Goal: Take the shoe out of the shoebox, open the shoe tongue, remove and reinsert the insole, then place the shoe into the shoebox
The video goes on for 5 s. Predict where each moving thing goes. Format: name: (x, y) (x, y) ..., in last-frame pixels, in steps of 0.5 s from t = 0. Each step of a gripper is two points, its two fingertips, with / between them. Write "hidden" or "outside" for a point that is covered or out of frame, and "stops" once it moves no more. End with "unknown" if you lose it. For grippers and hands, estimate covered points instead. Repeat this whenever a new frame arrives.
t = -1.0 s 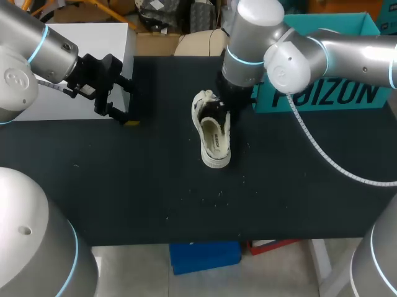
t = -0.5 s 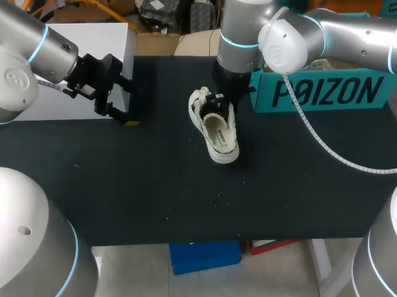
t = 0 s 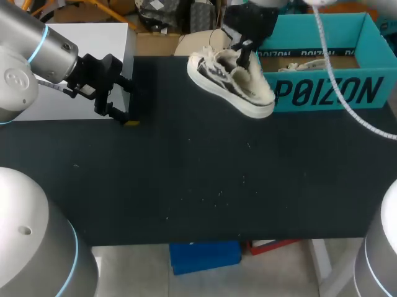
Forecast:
black and white sneaker: (231, 83) (241, 62) (255, 42) (283, 27) (305, 23) (312, 31) (310, 41) (309, 45) (306, 49) (303, 52) (301, 52)
robot's right gripper: (241, 74)/(242, 74) (252, 39)/(252, 39) (252, 35)/(252, 34) (282, 19)/(282, 19) (309, 8)/(309, 8) (310, 22)/(310, 22) (310, 35)/(309, 35) (308, 38)/(308, 38) (307, 40)/(307, 39) (304, 44)/(302, 39) (304, 30)/(302, 24)

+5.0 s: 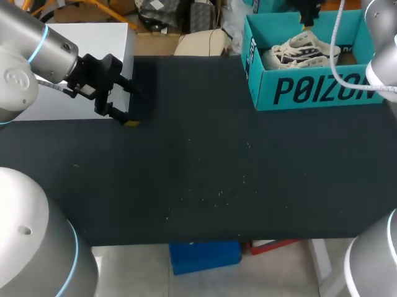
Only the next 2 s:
robot's right gripper: (304, 30)/(302, 24) (302, 32)/(300, 28) (285, 21)/(284, 18) (283, 39)/(282, 37) (279, 61)/(277, 57)

